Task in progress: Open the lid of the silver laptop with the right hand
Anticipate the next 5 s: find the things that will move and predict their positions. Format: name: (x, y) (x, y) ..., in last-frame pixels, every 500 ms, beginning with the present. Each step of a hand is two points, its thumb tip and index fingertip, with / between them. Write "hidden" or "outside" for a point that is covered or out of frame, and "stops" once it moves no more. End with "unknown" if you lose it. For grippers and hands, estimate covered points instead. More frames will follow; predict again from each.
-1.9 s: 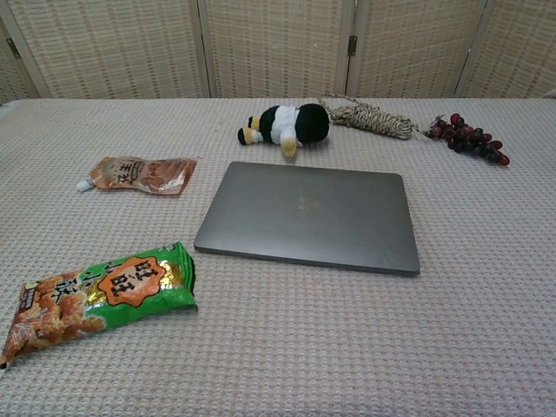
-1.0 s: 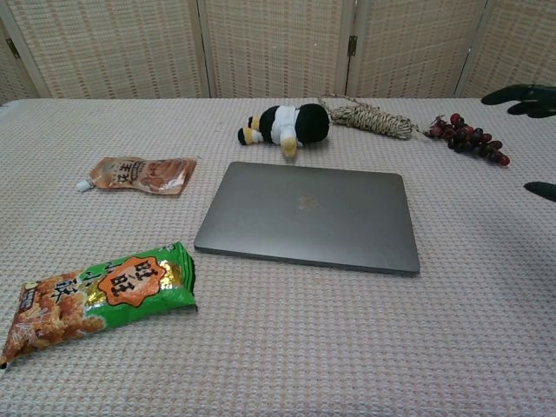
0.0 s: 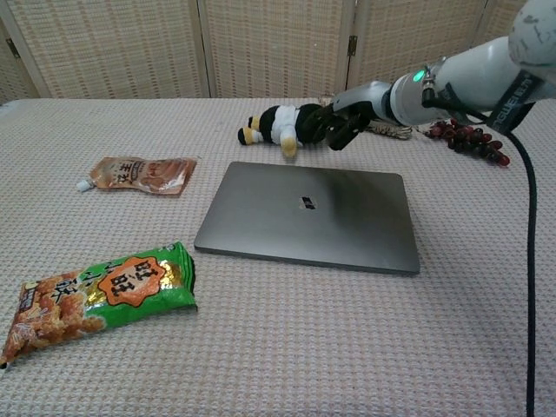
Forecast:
silver laptop: (308, 218) (308, 218) (310, 235) (318, 261) (323, 268) (323, 268) (323, 268) (323, 268) (323, 267) (322, 263) (320, 259)
right robot hand: (330, 139)/(302, 129) (314, 162)/(293, 149) (304, 179)/(277, 166) (301, 191)/(269, 179) (319, 189)/(278, 164) (358, 275)/(297, 208) (362, 318)/(295, 236) (347, 327)/(282, 247) (340, 328)/(274, 250) (340, 325)/(272, 249) (341, 317)/(272, 245)

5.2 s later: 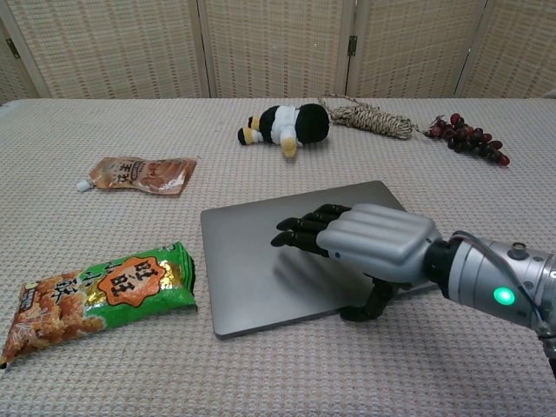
silver laptop: (319, 257) (312, 243) (302, 228) (293, 210) (285, 205) (283, 203) (284, 199) (284, 194) (285, 185) (288, 152) (287, 138)
left robot hand: outside outside outside (0, 252)/(26, 195) (69, 255)/(126, 208) (141, 251)/(189, 222) (153, 248)/(198, 223) stops
right robot hand: (341, 313)/(273, 243) (326, 288)/(266, 242) (306, 253)/(247, 213) (287, 209)/(229, 175) (274, 187)/(220, 157) (271, 183)/(218, 155) (277, 184)/(225, 153) (288, 180)/(236, 144) (306, 147)/(255, 100) (344, 83)/(300, 40) (367, 55)/(333, 15)

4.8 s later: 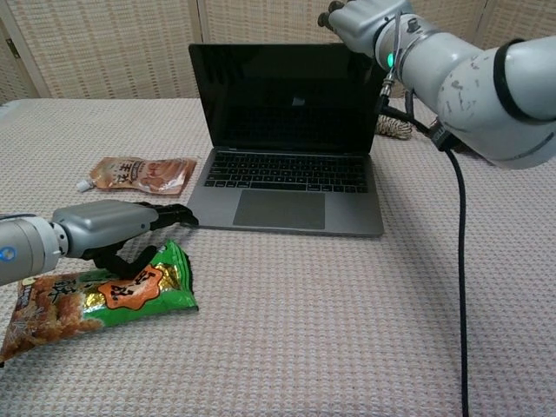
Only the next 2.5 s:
left robot hand: (154, 248)/(197, 223) (150, 248)/(195, 223) (141, 238)/(186, 210) (68, 172)/(119, 137) outside outside
right robot hand: (358, 59)/(320, 21) (381, 48)/(353, 5) (384, 56)/(357, 0) (493, 37)/(482, 0) outside outside

